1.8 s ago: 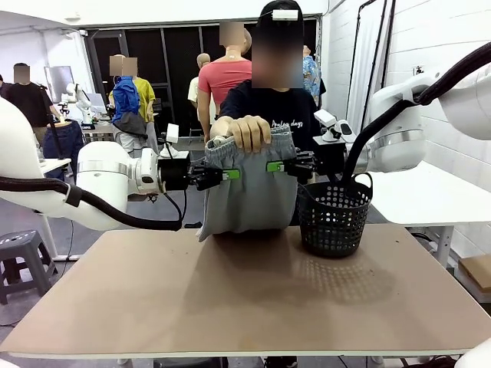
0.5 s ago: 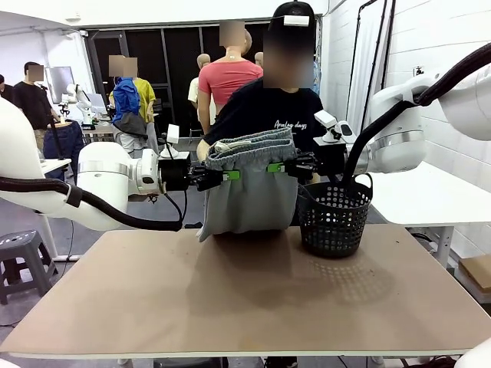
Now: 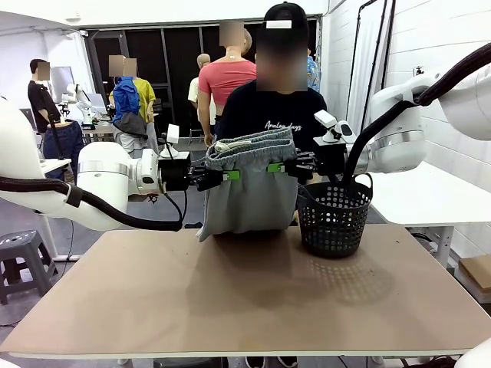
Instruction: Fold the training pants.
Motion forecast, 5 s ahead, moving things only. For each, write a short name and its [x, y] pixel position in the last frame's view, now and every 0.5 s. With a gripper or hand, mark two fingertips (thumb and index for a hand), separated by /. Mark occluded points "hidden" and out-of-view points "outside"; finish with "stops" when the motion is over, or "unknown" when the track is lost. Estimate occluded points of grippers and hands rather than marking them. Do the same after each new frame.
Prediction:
hand on the left: outside outside [213, 218]/[207, 230] [214, 217]/[208, 230] [214, 216]/[209, 229] [216, 214]/[213, 226] [219, 195]/[221, 207] [221, 159]/[227, 167] [223, 138]/[230, 148] [224, 128]/[231, 143] [227, 131]/[230, 142]
hand on the right: [298, 210]/[293, 222] [290, 214]/[289, 226] [282, 215]/[282, 227] [282, 215]/[281, 227] [281, 214]/[280, 226] [280, 212]/[278, 223] [277, 194]/[274, 205] [275, 161]/[269, 169] [274, 144]/[267, 151] [273, 137]/[267, 146] [275, 132]/[271, 142]

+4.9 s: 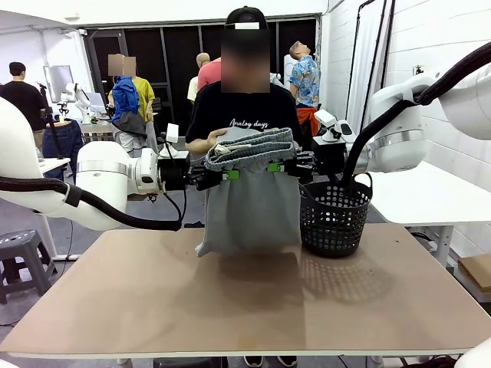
grey training pants: [251, 193] [250, 193] [250, 197] [249, 197] [249, 197] [250, 198] [251, 197] [251, 197] [250, 203] [251, 210] [251, 212]
hand on the left: [227, 130]/[232, 141] [226, 134]/[223, 144] [224, 144]/[221, 154] [221, 150]/[223, 160] [220, 139]/[225, 149] [229, 134]/[232, 137] [226, 126]/[231, 129] [216, 121]/[224, 127] [211, 128]/[216, 139] [213, 137]/[218, 147] [216, 137]/[221, 144]
hand on the right: [275, 133]/[269, 143] [275, 129]/[276, 140] [277, 138]/[277, 148] [277, 146]/[274, 155] [277, 143]/[273, 151] [274, 131]/[271, 136] [281, 126]/[277, 128] [282, 120]/[277, 127] [278, 122]/[275, 128] [266, 132]/[257, 131] [260, 139]/[253, 151]

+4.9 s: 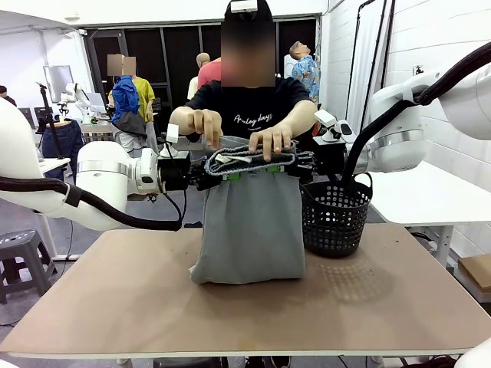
hand on the left: [213, 138]/[217, 149] [226, 133]/[236, 125] [231, 128]/[250, 123] [233, 132]/[254, 145] [244, 139]/[256, 148] [249, 139]/[259, 146] stops
hand on the right: [260, 140]/[252, 151] [260, 139]/[253, 152] [255, 133]/[253, 151] [249, 125]/[254, 149] [276, 109]/[283, 116] outside outside [305, 192]/[307, 203] outside [304, 192]/[305, 204] [303, 192]/[305, 204]

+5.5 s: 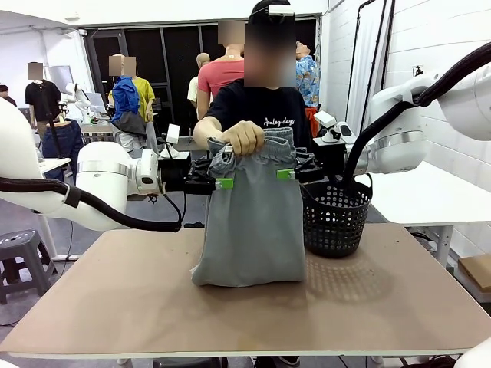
robot's left gripper: [235, 183]/[237, 167] [234, 184]/[236, 169] [227, 186]/[227, 172] [221, 188]/[217, 173] [221, 180]/[215, 167] [224, 180]/[220, 166] [227, 192]/[226, 176] [231, 191]/[231, 175] [238, 186]/[239, 173] [242, 183]/[242, 172] [245, 180]/[244, 175]
robot's right gripper: [268, 161]/[276, 174] [270, 162]/[277, 175] [279, 165]/[285, 178] [284, 161]/[286, 174] [282, 163]/[284, 176] [278, 164]/[283, 176] [276, 169]/[283, 181] [270, 173]/[277, 185] [265, 172]/[272, 183] [264, 173]/[269, 184] [262, 168]/[264, 173]

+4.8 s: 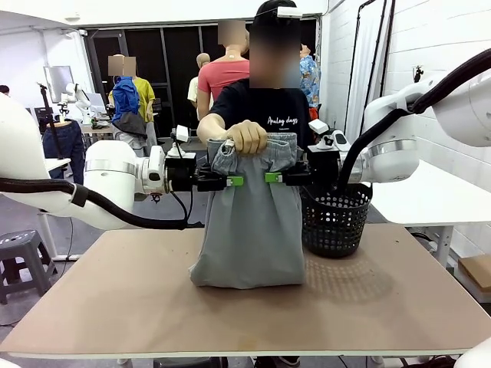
hand on the right: outside [307, 193]/[308, 205] [307, 193]/[309, 205] [307, 194]/[309, 205] [308, 194]/[309, 206] [308, 194]/[310, 206] [308, 195]/[310, 206] [308, 195]/[310, 206] [308, 194]/[311, 205] outside [357, 180]/[367, 186]

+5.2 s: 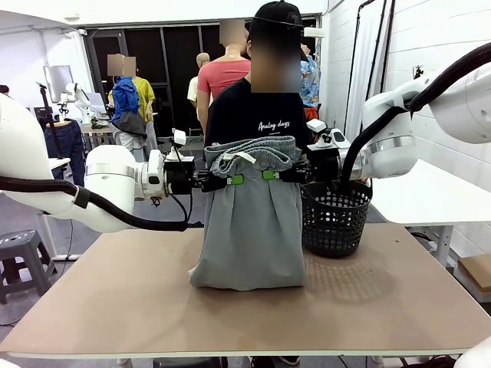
grey training pants: [251, 215] [251, 215] [250, 209] [249, 194] [243, 174] [241, 176] [240, 185] [242, 202] [245, 223] [244, 225] [244, 238]
black perforated basket: [334, 217] [331, 204] [332, 183] [362, 166] [389, 171] [394, 173] stops
hand on the left: outside [309, 187]/[308, 196] [321, 175]/[327, 184] [359, 148]/[374, 153] [390, 153]/[406, 157] [355, 197]/[364, 204] [324, 222]/[325, 232] [316, 225]/[316, 235] [308, 228]/[306, 238] outside [341, 206]/[342, 219]
hand on the right: [357, 180]/[367, 186] [354, 173]/[362, 181] outside [357, 142]/[369, 144] [372, 147]/[382, 151] outside outside outside outside outside outside
robot's left gripper: [244, 179]/[244, 178] [244, 179]/[243, 179] [243, 173]/[242, 172] [240, 149]/[240, 148] [237, 124]/[237, 123] [234, 125]/[233, 124] [234, 140]/[233, 140] [234, 167]/[234, 166] [234, 198]/[235, 198] [234, 203]/[235, 203] [234, 211]/[234, 212]
robot's right gripper: [262, 174]/[262, 175] [262, 174]/[262, 175] [260, 166]/[261, 167] [258, 141]/[258, 142] [252, 118]/[252, 118] [249, 120]/[249, 121] [248, 140]/[248, 140] [254, 163]/[254, 163] [259, 197]/[259, 197] [257, 200]/[258, 200] [257, 210]/[257, 209]

